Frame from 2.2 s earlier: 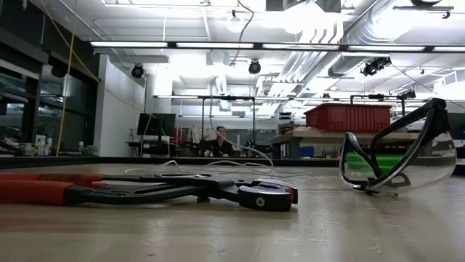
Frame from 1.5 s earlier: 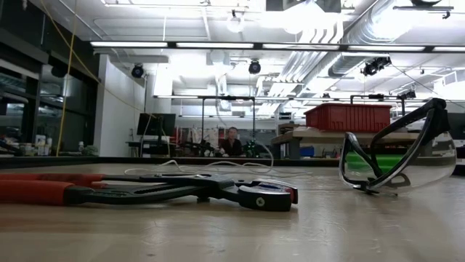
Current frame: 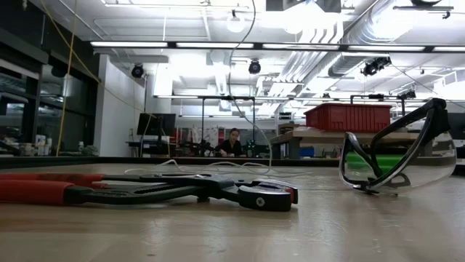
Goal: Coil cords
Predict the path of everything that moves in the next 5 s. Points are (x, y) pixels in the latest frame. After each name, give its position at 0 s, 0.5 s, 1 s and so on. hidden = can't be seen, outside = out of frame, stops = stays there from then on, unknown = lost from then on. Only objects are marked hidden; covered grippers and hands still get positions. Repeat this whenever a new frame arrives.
white cord: (238, 128) (242, 128) (243, 128) (244, 128) (244, 128) (243, 128) (240, 128) (240, 128) (239, 128) (232, 128) (222, 128)

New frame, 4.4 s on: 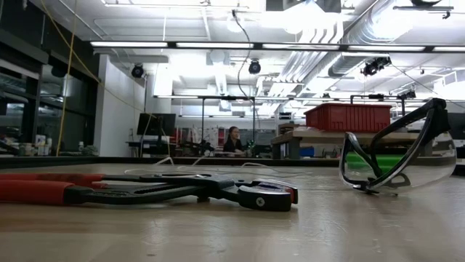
white cord: (234, 128) (222, 128) (223, 128) (225, 128) (231, 128) (235, 127) (232, 125) (235, 125) (233, 126) (221, 125) (209, 124)

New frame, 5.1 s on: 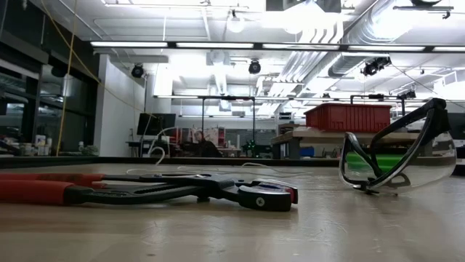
white cord: (206, 124) (208, 123) (215, 122) (223, 122) (227, 122) (225, 119) (220, 117) (206, 118) (194, 120) (206, 121) (218, 122)

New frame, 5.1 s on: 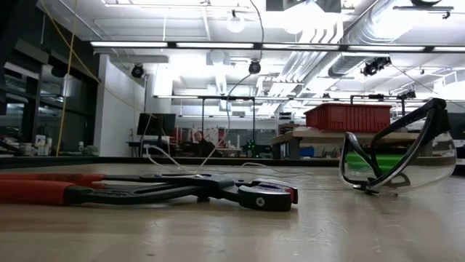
white cord: (221, 122) (215, 123) (215, 124) (216, 123) (218, 123) (219, 122) (215, 122) (206, 125) (199, 128) stops

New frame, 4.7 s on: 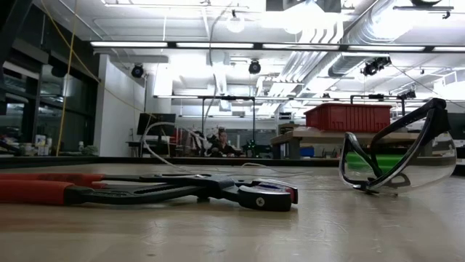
white cord: (198, 128) (199, 128) (196, 130) (209, 125) (310, 131) (317, 146) (313, 144) (310, 142) (308, 141) stops

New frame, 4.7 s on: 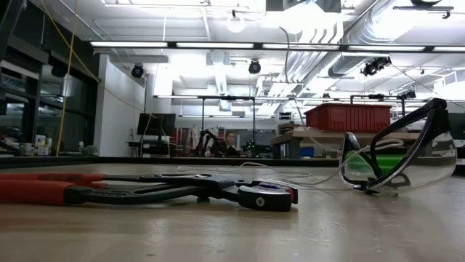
white cord: (308, 138) (309, 137) (312, 137) (316, 137) (316, 136) (314, 130) (308, 123) (298, 116) (284, 108) (270, 109) (272, 111)

